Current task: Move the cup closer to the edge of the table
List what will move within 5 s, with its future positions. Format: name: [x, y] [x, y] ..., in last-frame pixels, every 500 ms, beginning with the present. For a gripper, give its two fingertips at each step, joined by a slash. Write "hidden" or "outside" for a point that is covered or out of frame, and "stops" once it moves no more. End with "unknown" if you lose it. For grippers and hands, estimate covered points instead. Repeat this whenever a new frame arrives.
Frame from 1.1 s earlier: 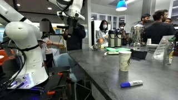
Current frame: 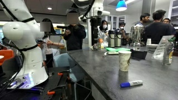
patterned paper cup: [125, 61] [125, 61] [125, 61] [125, 61] [125, 61] [124, 61] [125, 61] [125, 61] [124, 61] [117, 60] [105, 60]
gripper: [96, 43]/[95, 41] [109, 51]/[109, 47] [116, 55]/[116, 50] [120, 56]/[119, 51] [125, 59]/[123, 55] [128, 59]/[126, 55] [129, 58]/[126, 54] [133, 57]/[129, 54] [127, 60]/[126, 59] [120, 59]/[119, 58] [106, 59]/[106, 58]

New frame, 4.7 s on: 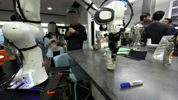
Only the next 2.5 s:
patterned paper cup: [111, 59] [100, 61] [99, 61] stops
gripper: [113, 58]/[113, 57] [101, 60]/[100, 59] [99, 59]/[99, 59] [99, 60]/[99, 59] [98, 60]/[98, 57] [98, 51]/[98, 48]

